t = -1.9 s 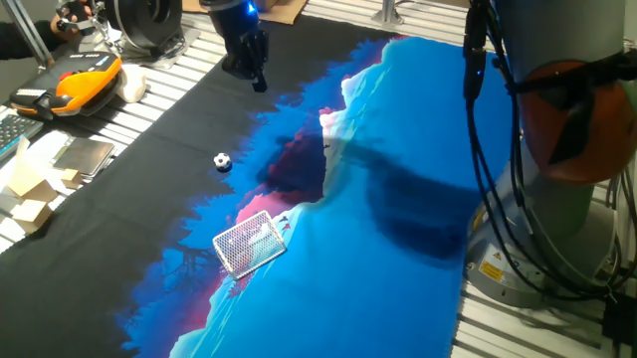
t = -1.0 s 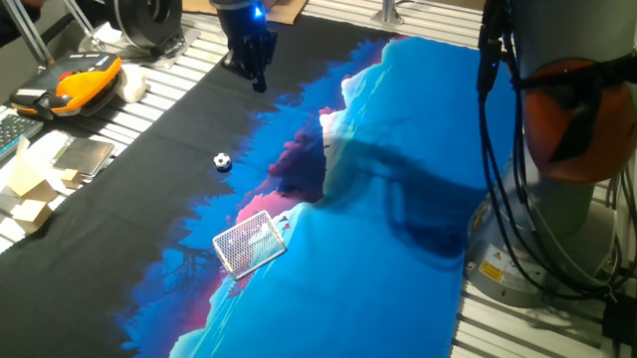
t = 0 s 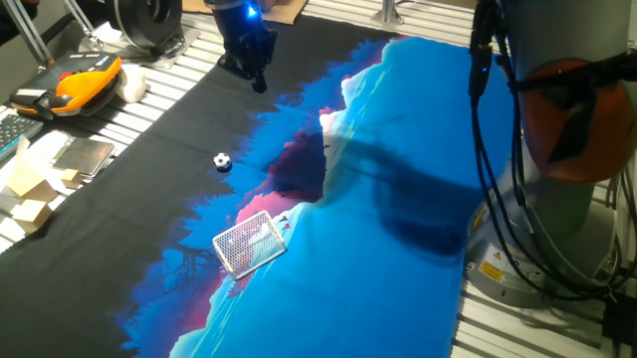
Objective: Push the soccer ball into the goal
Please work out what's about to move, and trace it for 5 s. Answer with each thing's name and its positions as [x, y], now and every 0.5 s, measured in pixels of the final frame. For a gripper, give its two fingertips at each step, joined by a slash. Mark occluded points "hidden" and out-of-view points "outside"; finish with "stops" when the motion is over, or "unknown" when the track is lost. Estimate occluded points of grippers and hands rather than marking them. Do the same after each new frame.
gripper: [261, 90]/[261, 89] [249, 95]/[253, 93] [237, 110]/[249, 104] [232, 119]/[244, 114] [223, 124]/[235, 119] [221, 128]/[233, 123] stops

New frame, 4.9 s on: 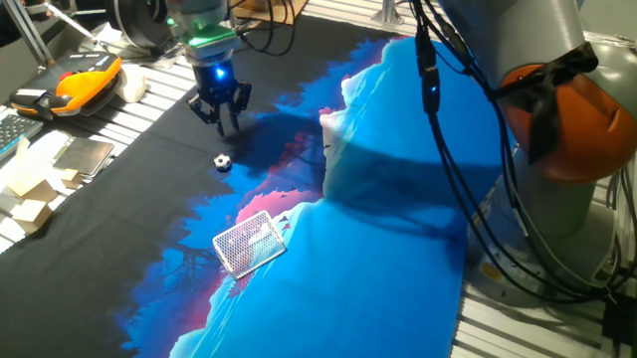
gripper: [222, 133]/[234, 128] [219, 135]/[237, 123] [223, 133]/[234, 127] [222, 133]/[234, 128] [217, 136]/[229, 131] [211, 143]/[223, 138] [209, 147]/[221, 142] [208, 148]/[219, 143] [208, 151]/[219, 147] [208, 160]/[223, 154] [206, 161]/[226, 154]

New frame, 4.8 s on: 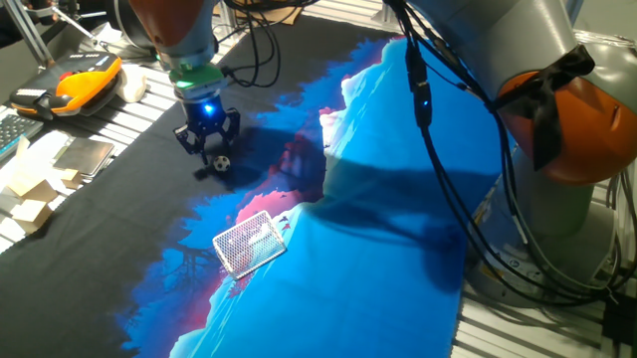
small black and white soccer ball: [221, 163] [221, 163] [221, 163] [222, 164] [225, 168] [228, 173] [232, 178] [236, 184] [239, 188] [242, 191] [243, 193]
gripper: [206, 161]/[226, 153] [206, 157]/[225, 149] [210, 158]/[222, 153] [211, 160]/[223, 156] [214, 166]/[226, 161] [217, 170]/[229, 165] [220, 175]/[232, 170] [224, 178]/[237, 173] [229, 183]/[241, 178] [231, 186]/[244, 181] [232, 186]/[245, 183]

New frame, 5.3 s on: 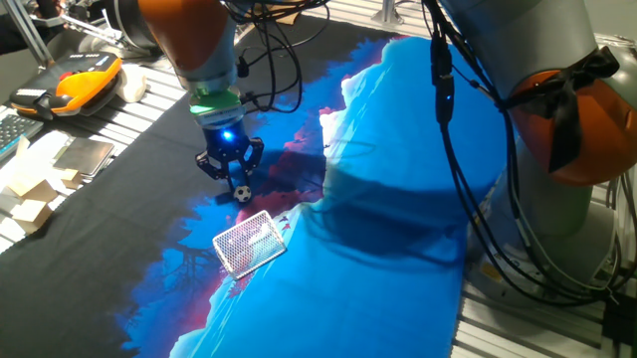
small black and white soccer ball: [243, 194] [243, 194] [243, 194] [243, 194] [245, 194] [247, 195] [250, 203] [252, 215] [252, 221] [249, 226] [248, 229]
gripper: [232, 187]/[245, 183] [232, 187]/[245, 183] [233, 187]/[245, 182] [232, 187]/[245, 182] [232, 187]/[245, 182] [239, 191]/[252, 187] [244, 200]/[258, 197] [247, 209]/[261, 207] [244, 215]/[258, 213] stops

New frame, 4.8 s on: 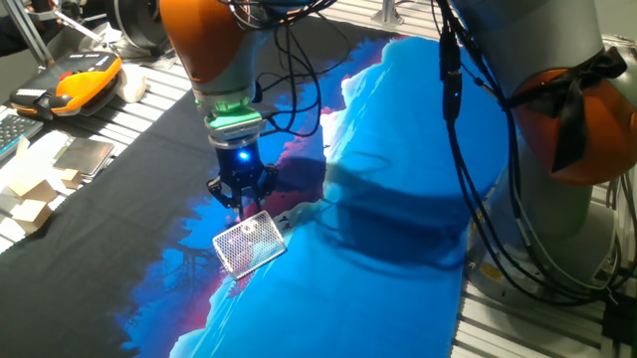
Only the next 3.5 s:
small black and white soccer ball: [248, 228] [249, 230] [254, 232] [257, 234] stops
gripper: [243, 218]/[257, 214] [244, 221]/[257, 215] [245, 222]/[256, 216] [249, 222]/[253, 220] [246, 217]/[250, 215] [241, 200]/[245, 198] [243, 172]/[243, 172] [249, 157]/[249, 157]

